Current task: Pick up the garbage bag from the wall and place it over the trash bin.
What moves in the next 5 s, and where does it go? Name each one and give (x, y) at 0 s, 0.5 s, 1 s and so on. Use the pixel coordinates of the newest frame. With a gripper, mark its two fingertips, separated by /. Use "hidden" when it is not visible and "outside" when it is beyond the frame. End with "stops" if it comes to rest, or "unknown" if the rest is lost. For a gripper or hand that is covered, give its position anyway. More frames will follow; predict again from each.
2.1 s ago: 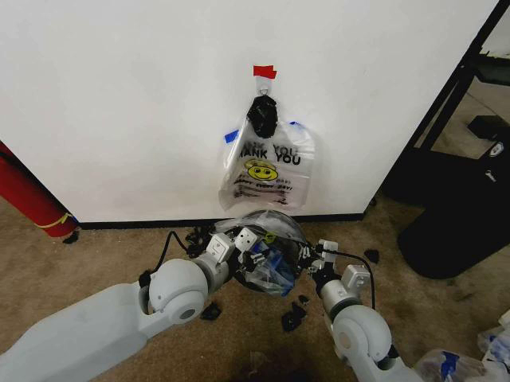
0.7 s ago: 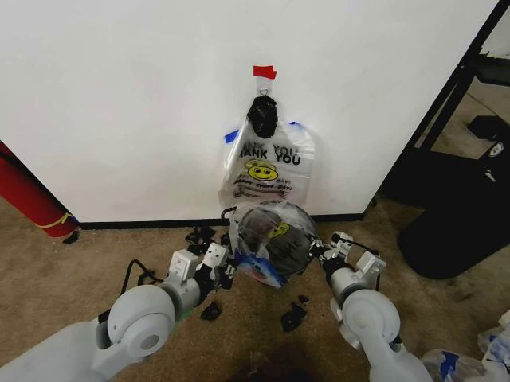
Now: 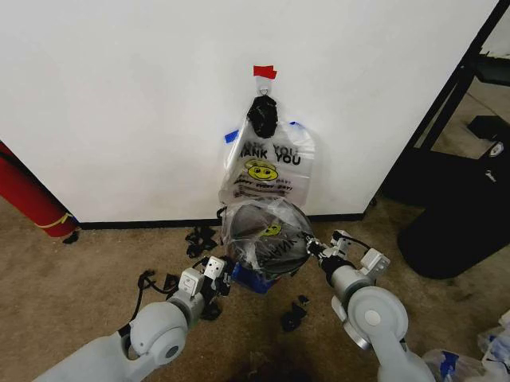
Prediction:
clear plastic bag with smiley print and blue tape: (265, 243) (265, 240) (265, 241) (266, 243) (267, 242) (267, 241) (266, 238) (263, 237) (258, 239) (255, 241) (252, 243)
small red trash bin with black rim: (269, 240) (267, 241) (269, 241) (271, 241) (272, 240) (271, 238) (269, 236) (264, 235) (259, 237) (257, 238) (254, 240)
robot's left gripper: (232, 266)/(232, 266) (234, 265)/(234, 265) (209, 265)/(219, 269) (192, 254)/(211, 261) (190, 256)/(216, 272) (216, 234)/(229, 240) (238, 236)/(238, 236) (257, 235)/(257, 235) (252, 238)/(252, 238) (256, 238)/(257, 238) (265, 238)/(265, 238)
robot's right gripper: (306, 234)/(306, 234) (302, 235)/(302, 235) (303, 235)/(303, 234) (308, 235)/(307, 235) (311, 233)/(310, 232) (308, 230)/(308, 230) (307, 225)/(307, 225) (300, 227)/(300, 227) (291, 227)/(291, 227) stops

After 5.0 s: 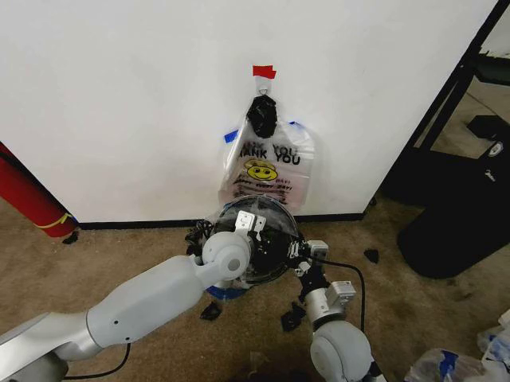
clear plastic bag with smiley print and blue tape: (252, 243) (251, 244) (251, 246) (250, 248) (245, 254) (241, 257) (239, 259) (236, 261) (233, 263) (229, 267) (226, 269)
small red trash bin with black rim: (254, 240) (253, 242) (252, 244) (250, 246) (245, 251) (242, 255) (240, 257) (237, 259) (234, 261) (230, 264) (228, 267)
robot's left gripper: (265, 238)/(265, 238) (266, 238)/(266, 238) (257, 240)/(257, 240) (250, 234)/(251, 234) (255, 231)/(255, 232) (257, 251)/(257, 251) (268, 267)/(269, 267) (254, 254)/(254, 254) (265, 256)/(265, 256) (269, 260)/(269, 260) (244, 243)/(244, 243)
robot's right gripper: (291, 229)/(291, 229) (287, 232)/(287, 232) (286, 232)/(285, 232) (284, 234)/(284, 233) (279, 237)/(279, 237) (277, 240)/(276, 240) (274, 243)/(273, 243) (272, 242)/(271, 242) (269, 244)/(268, 244) (266, 246)/(265, 246) (262, 249)/(262, 249)

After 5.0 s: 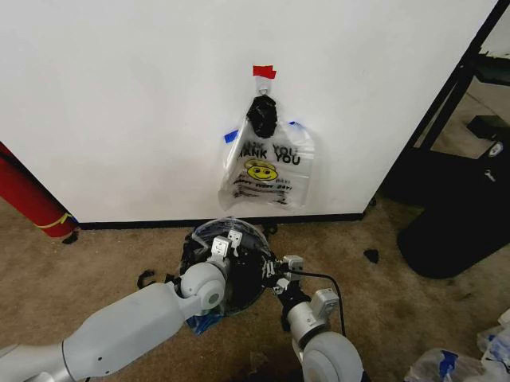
clear plastic bag with smiley print and blue tape: (226, 269) (239, 258) (246, 254) (252, 250) (258, 247) (258, 247) (257, 247) (255, 247) (253, 247) (254, 255) (255, 262)
small red trash bin with black rim: (228, 267) (239, 257) (248, 252) (255, 248) (262, 245) (262, 244) (261, 244) (260, 244) (257, 244) (257, 253) (258, 262)
robot's left gripper: (244, 243)/(244, 243) (257, 248)/(257, 248) (251, 222)/(261, 224) (213, 215)/(239, 219) (208, 235)/(225, 239) (215, 237)/(218, 237) (210, 235)/(210, 236) (215, 254)/(215, 254) (210, 249)/(213, 250) (199, 242)/(220, 244) (156, 234)/(191, 232)
robot's right gripper: (262, 249)/(262, 249) (273, 243)/(272, 243) (285, 238)/(284, 238) (291, 238)/(291, 238) (296, 236)/(295, 236) (296, 236)/(295, 236) (295, 237)/(295, 237) (295, 235)/(294, 235) (291, 236)/(291, 236) (301, 238)/(301, 238) (299, 252)/(298, 251)

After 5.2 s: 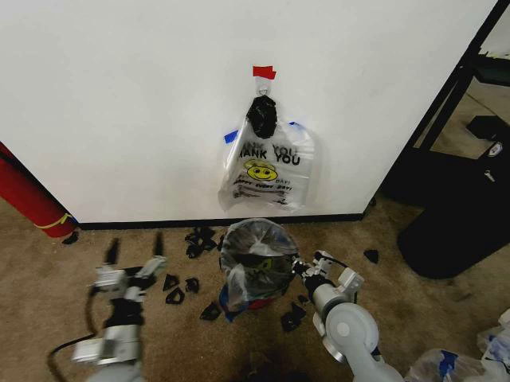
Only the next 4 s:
clear plastic bag with smiley print and blue tape: (256, 265) (252, 270) (249, 275) stops
small red trash bin with black rim: (258, 265) (254, 269) (251, 273) stops
robot's left gripper: (114, 239)/(154, 233) (99, 243)/(142, 235) (107, 250)/(148, 241) (119, 252)/(159, 244) (115, 252)/(157, 243) (124, 253)/(167, 245) (125, 252)/(169, 246) (121, 251)/(165, 244) (131, 254)/(172, 248)
robot's right gripper: (292, 255)/(291, 254) (288, 261)/(285, 260) (292, 266)/(277, 258) (307, 252)/(281, 248) (359, 252)/(320, 257) (382, 266)/(339, 267) (391, 271)/(346, 269) (390, 265)/(345, 264) (382, 261)/(338, 260)

